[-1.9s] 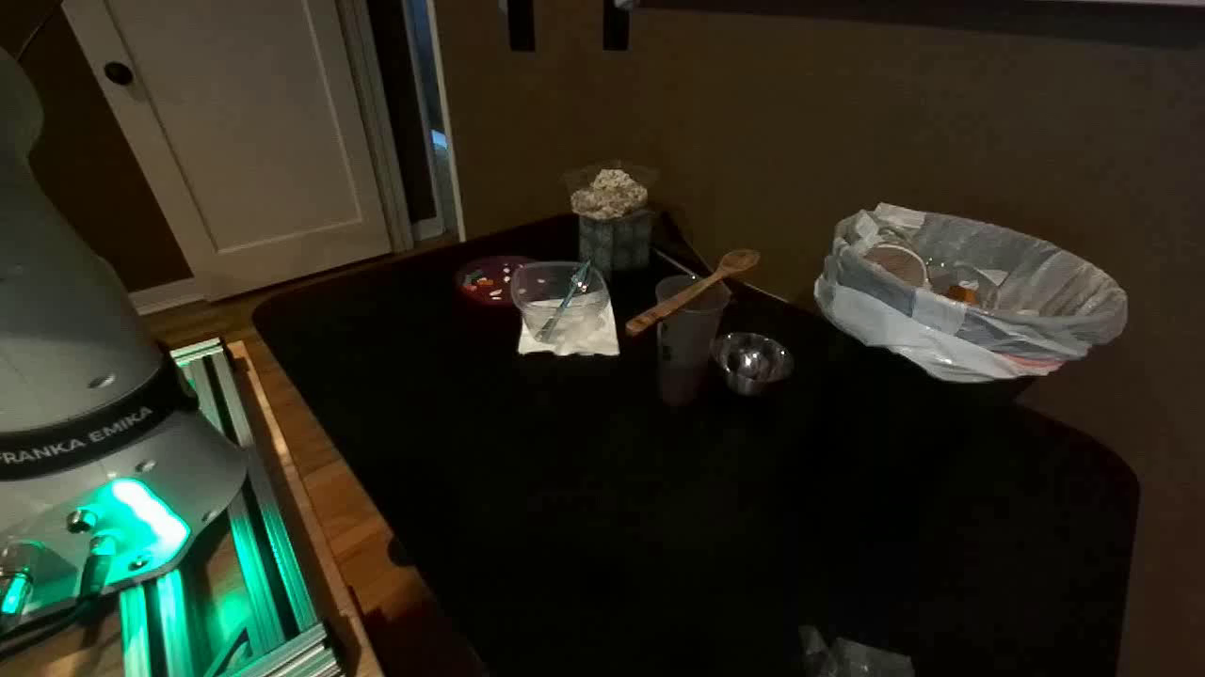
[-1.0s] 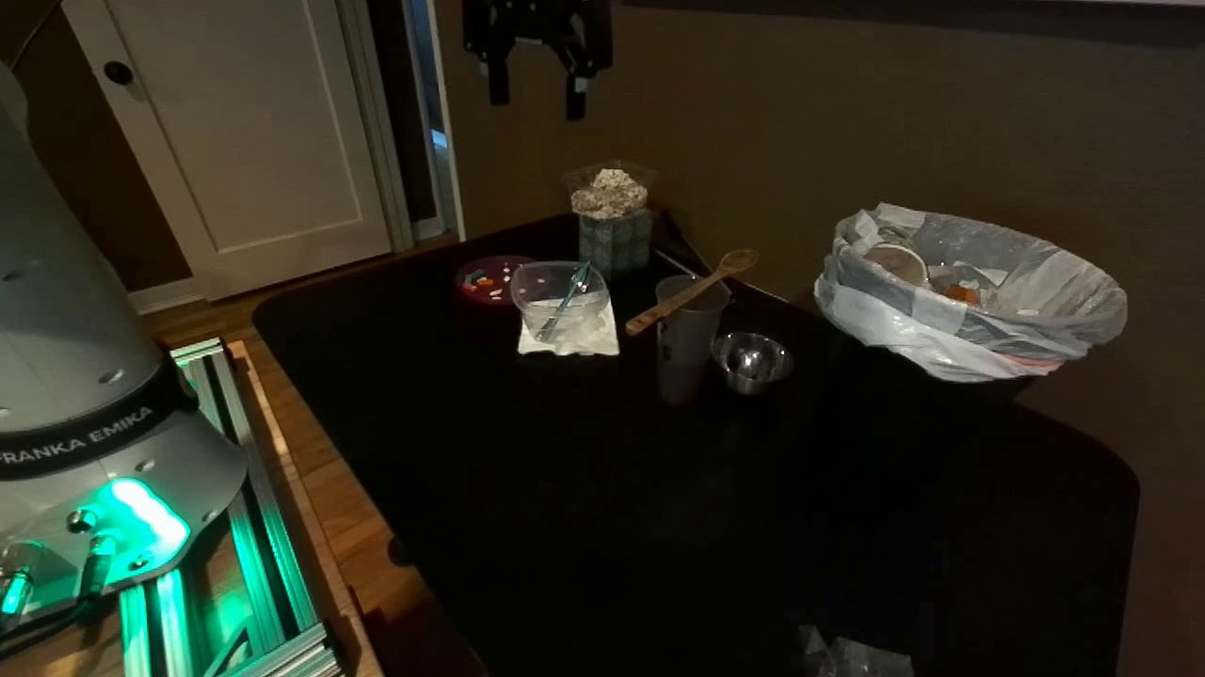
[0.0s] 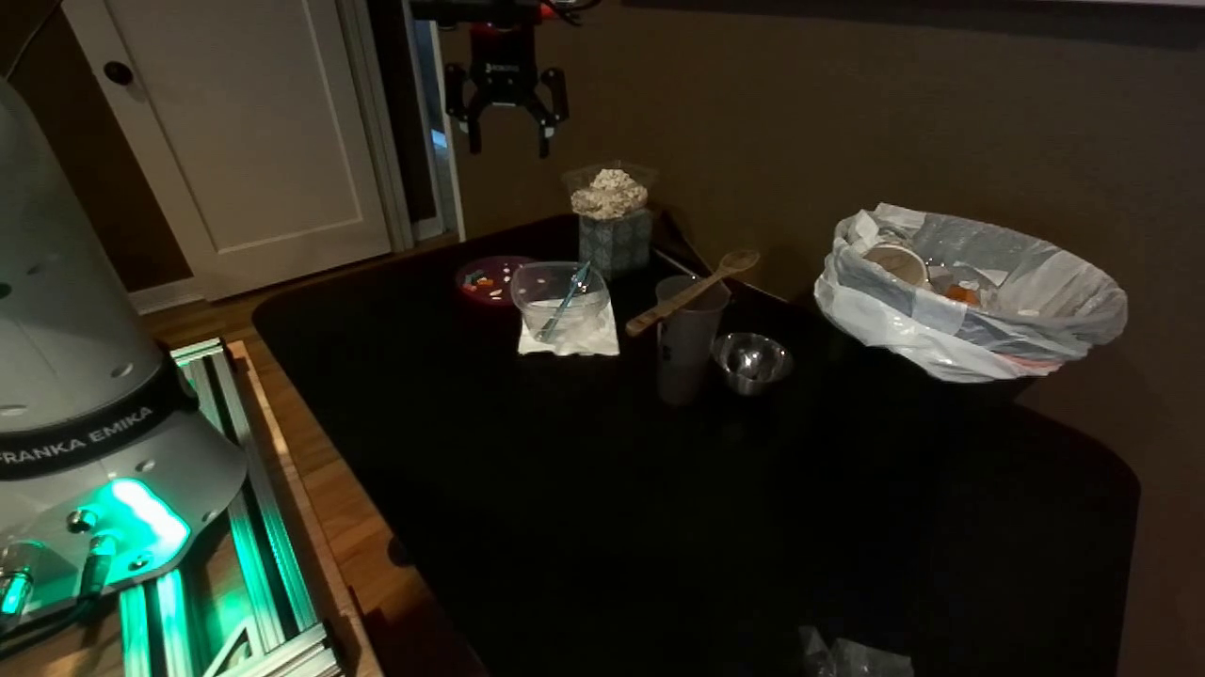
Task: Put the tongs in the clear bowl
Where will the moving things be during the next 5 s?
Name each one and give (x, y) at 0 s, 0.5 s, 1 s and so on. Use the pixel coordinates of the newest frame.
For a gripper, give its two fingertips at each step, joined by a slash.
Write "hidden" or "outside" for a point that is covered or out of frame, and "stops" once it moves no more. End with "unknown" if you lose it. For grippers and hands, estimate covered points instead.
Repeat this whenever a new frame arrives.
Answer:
gripper: (543, 157)/(481, 153) (565, 143)/(502, 143) (614, 125)/(562, 130) (625, 143)/(577, 145) (663, 156)/(615, 160) (685, 238)/(640, 235) (697, 229)/(654, 232) (697, 255)/(661, 264) (681, 267)/(647, 276) (689, 261)/(656, 272) (686, 270)/(660, 278)

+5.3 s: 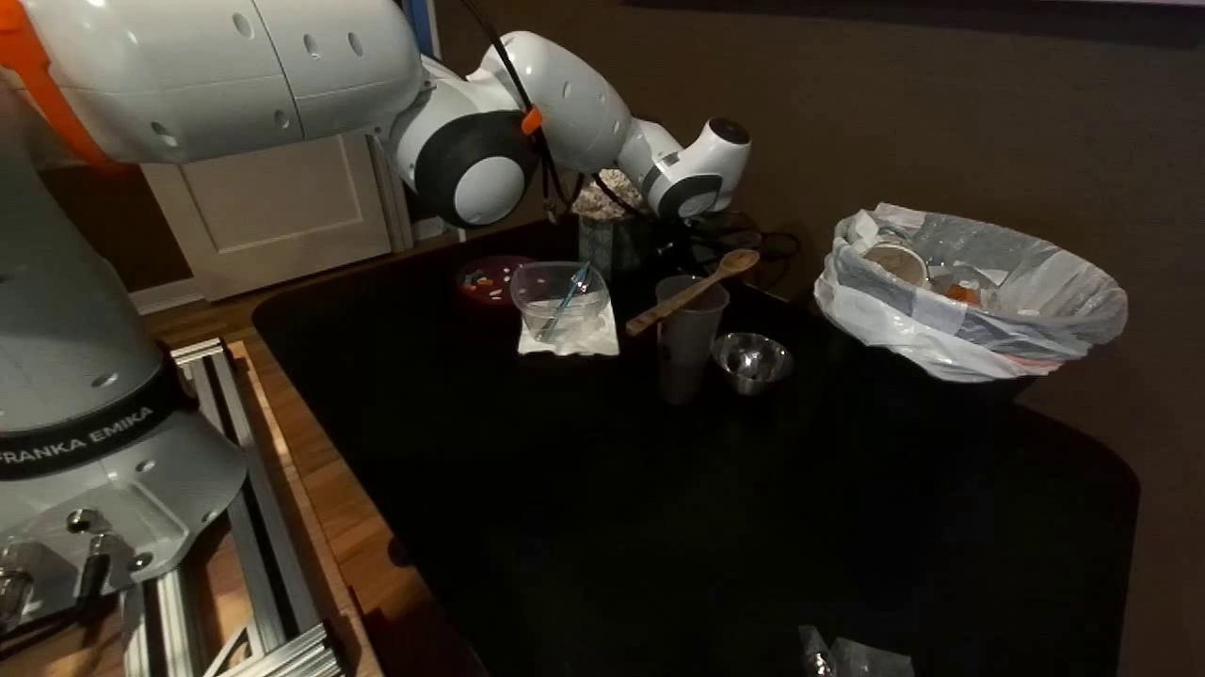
black and metal tongs: (680, 263) (680, 263) (683, 265) (687, 266) (689, 267) (687, 267) (681, 266) (677, 264) (672, 261) (664, 258) (655, 256)
gripper: (683, 273)/(669, 277) (682, 271)/(677, 272) (695, 274)/(689, 275) (705, 277)/(699, 277) (700, 275)/(694, 274) (708, 279)/(701, 278) (697, 273)/(691, 273) (687, 264)/(680, 263) (679, 262)/(673, 261) (676, 239)/(669, 239) (662, 230)/(655, 230)

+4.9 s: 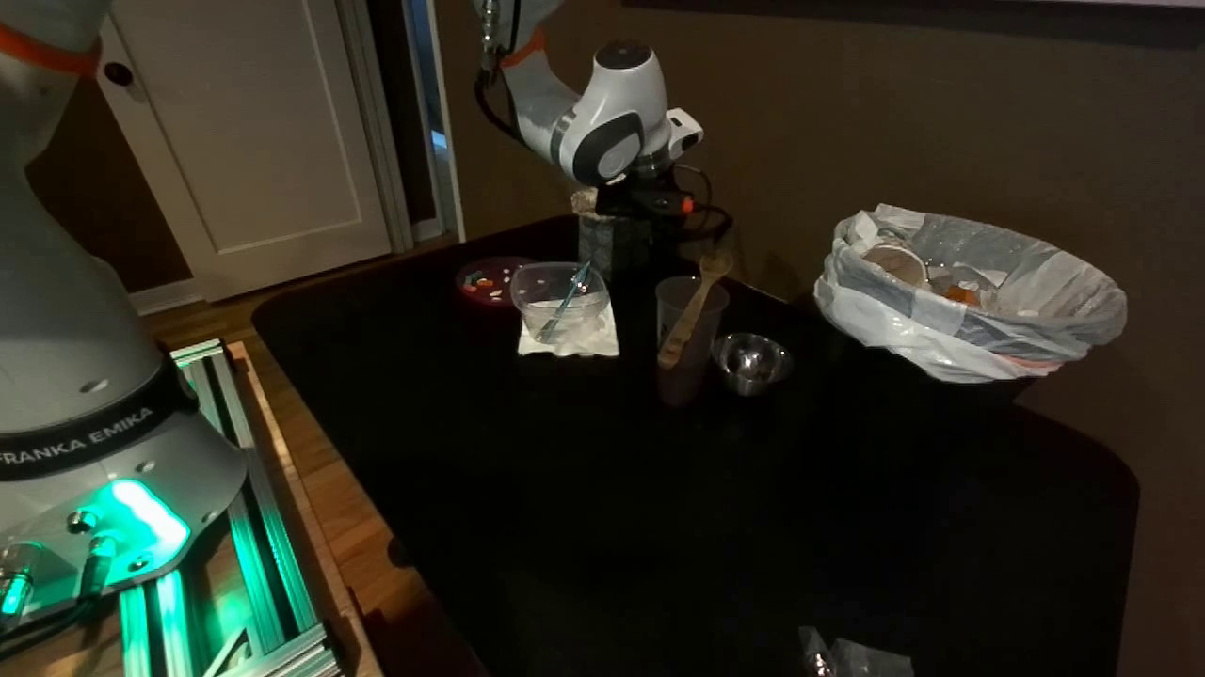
black and metal tongs: (655, 256) (654, 259) (653, 259) (649, 257) (645, 254) (640, 251) (637, 261) (633, 262) (628, 256) (621, 257) (613, 259)
gripper: (665, 229)/(659, 229) (659, 240)/(652, 239) (658, 245)/(652, 244) (647, 237)/(640, 236) (614, 233)/(607, 232) (609, 235)/(602, 234) (608, 258)/(601, 256) (594, 257)/(587, 255) (589, 246)/(582, 244) (580, 258)/(573, 257) (566, 277)/(559, 276)

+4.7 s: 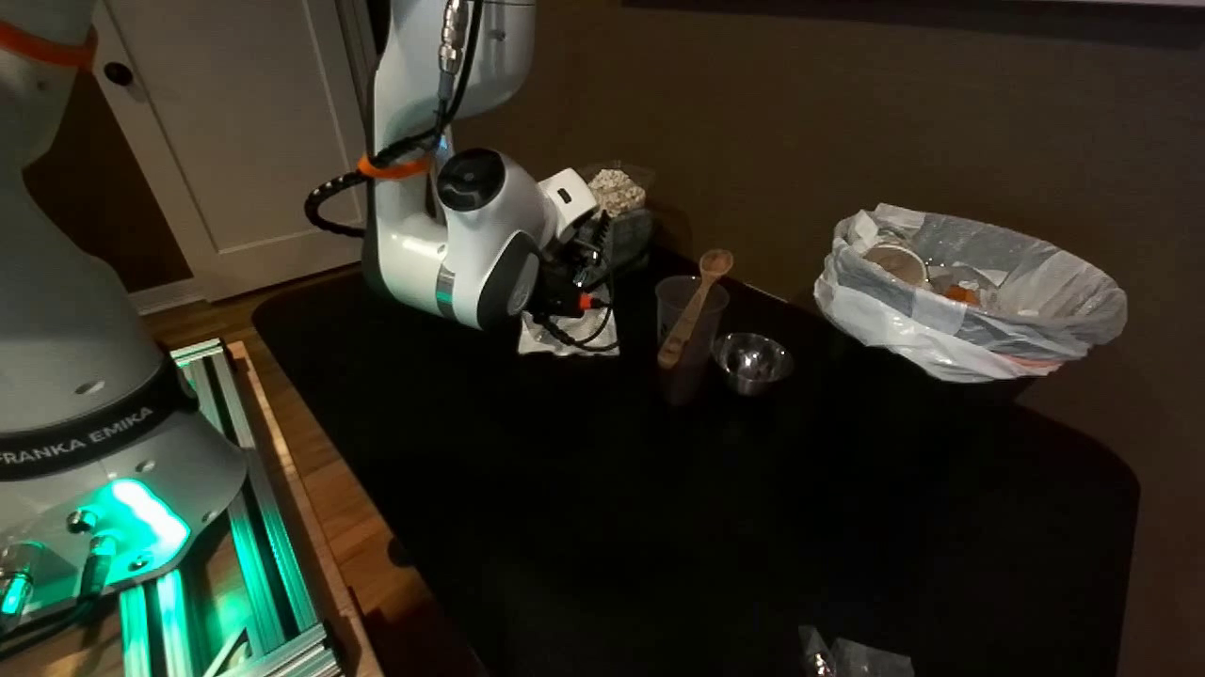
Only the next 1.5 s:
black and metal tongs: (619, 258) (610, 259) (601, 260) (595, 261)
gripper: (577, 264)/(570, 264) (558, 277)/(551, 276) (545, 271)/(537, 271) (551, 267)/(541, 267)

